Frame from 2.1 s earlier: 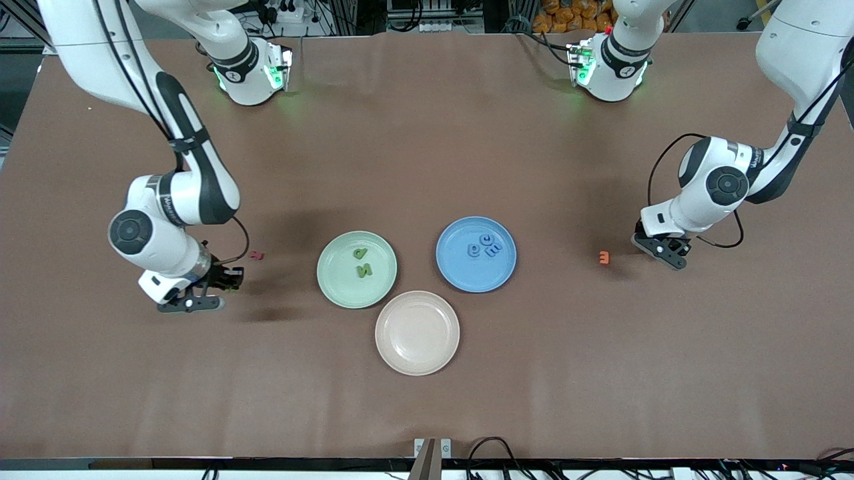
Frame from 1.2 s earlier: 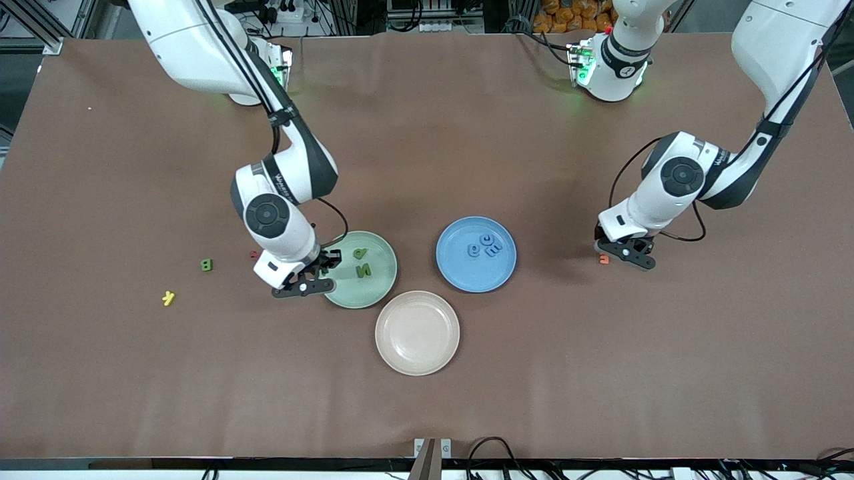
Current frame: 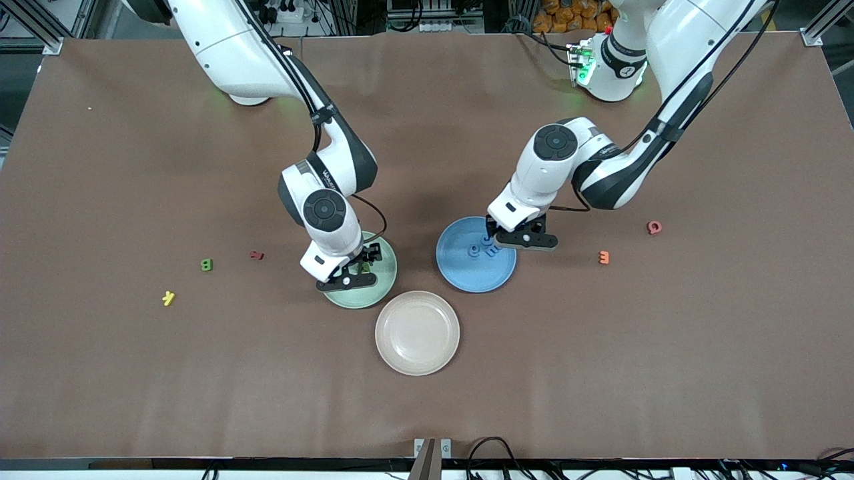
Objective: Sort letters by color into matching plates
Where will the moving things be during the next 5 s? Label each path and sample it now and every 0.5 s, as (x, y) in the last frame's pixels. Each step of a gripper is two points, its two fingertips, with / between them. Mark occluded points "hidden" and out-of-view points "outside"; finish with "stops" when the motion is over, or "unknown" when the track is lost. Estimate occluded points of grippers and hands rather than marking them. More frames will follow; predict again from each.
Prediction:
robot's left gripper: (502, 242)/(509, 242) (475, 254)/(482, 254) (456, 261)/(475, 260) (477, 276)/(515, 271) (526, 280)/(565, 277) (571, 275)/(612, 275) (628, 248)/(671, 250) (651, 226)/(697, 229) (701, 206)/(751, 203) (719, 186)/(773, 183) (724, 172)/(779, 170)
robot's right gripper: (338, 266)/(370, 262) (303, 282)/(340, 279) (246, 299)/(283, 299) (213, 303)/(250, 304) (172, 301)/(208, 292) (189, 291)/(223, 280) (187, 279)/(221, 267) (190, 273)/(223, 260) (190, 270)/(219, 260) (195, 268)/(212, 262) (199, 267)/(210, 263)

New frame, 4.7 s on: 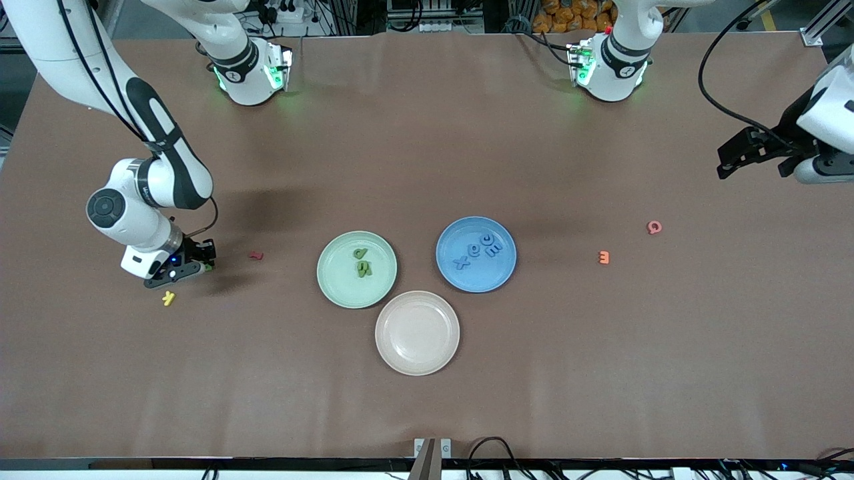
green letter B: (207, 264) (207, 264) (202, 268) (214, 275) (251, 276) (296, 274) (322, 271) (329, 271) stops
robot's right gripper: (197, 267)/(211, 262) (200, 267)/(209, 263) (192, 268)/(202, 265) (206, 272)/(217, 271) (276, 270)/(287, 270) (291, 271)/(302, 271) (317, 268)/(327, 269) (323, 266)/(334, 267) (314, 264)/(345, 268) (272, 279)/(308, 277) (212, 295)/(249, 286)

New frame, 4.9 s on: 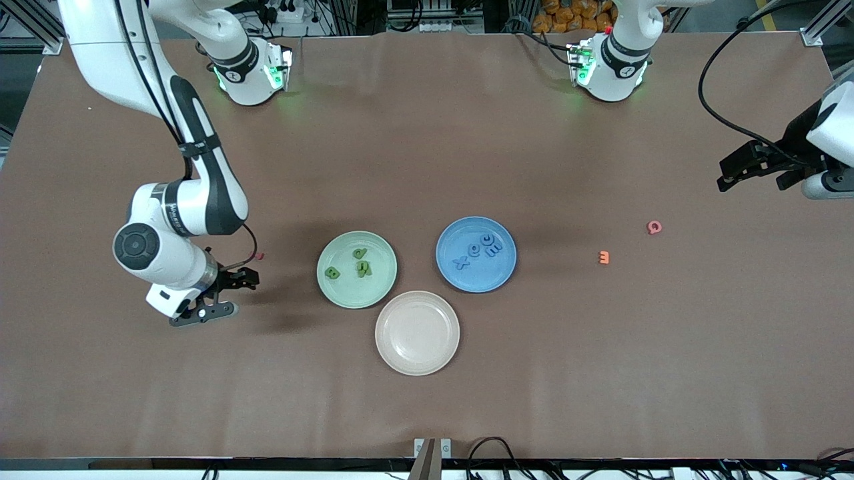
robot's right gripper: (215, 294)/(252, 286) (183, 289)/(221, 278) (144, 280)/(188, 273) (137, 278)/(182, 272) (142, 280)/(185, 283) (88, 276)/(134, 277) (38, 229)/(92, 231) (16, 187)/(72, 189) (29, 180)/(83, 188) (30, 183)/(83, 191) (32, 187)/(86, 194)

